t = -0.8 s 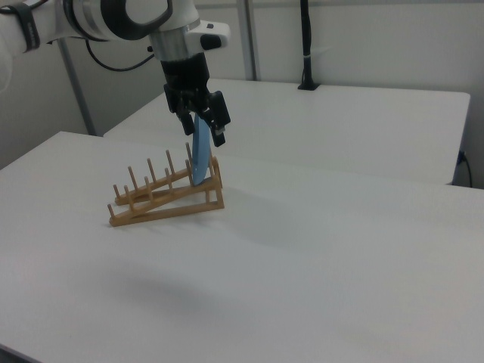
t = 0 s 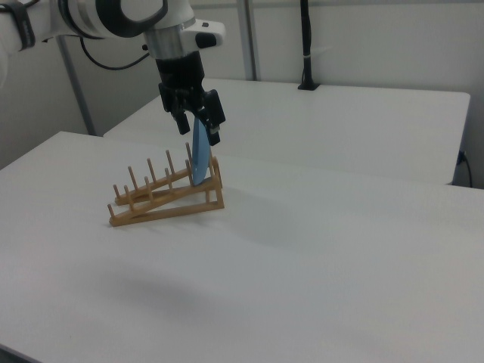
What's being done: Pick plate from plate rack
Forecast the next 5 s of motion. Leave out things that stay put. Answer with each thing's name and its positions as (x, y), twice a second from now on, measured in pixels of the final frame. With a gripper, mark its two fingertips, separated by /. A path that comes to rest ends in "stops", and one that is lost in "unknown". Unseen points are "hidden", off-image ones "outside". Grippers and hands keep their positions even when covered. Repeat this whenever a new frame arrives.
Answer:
gripper: (215, 144)/(188, 134) (215, 143)/(188, 133) (215, 143)/(188, 133) (215, 144)/(188, 134) (216, 147)/(189, 137) (216, 151)/(189, 141) (213, 158)/(186, 148) (205, 162)/(177, 153) (202, 168)/(175, 159) (203, 130)/(174, 129) (217, 117)/(190, 120)

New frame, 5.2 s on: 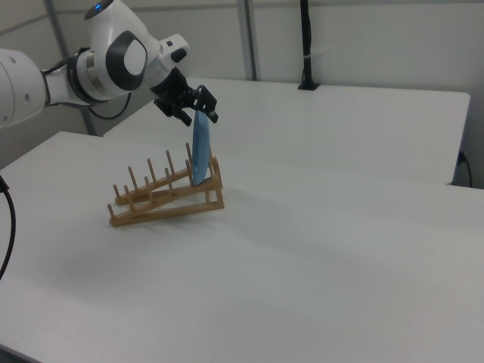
blue plate: (201, 148) (202, 145) (203, 143) (201, 136) (193, 121) (177, 134) (154, 162) (132, 191) (136, 218) (147, 245) (157, 269)
wooden plate rack: (170, 190) (171, 189) (171, 189) (170, 187) (165, 183) stops
gripper: (217, 120)/(192, 123) (212, 118)/(197, 122) (215, 113)/(206, 117) (211, 112)/(209, 113) (204, 102)/(202, 103) (197, 85)/(195, 86) (175, 109)/(173, 108) (166, 174)/(163, 173) (189, 238)/(186, 237) (198, 258)/(195, 258) (216, 251)/(185, 246)

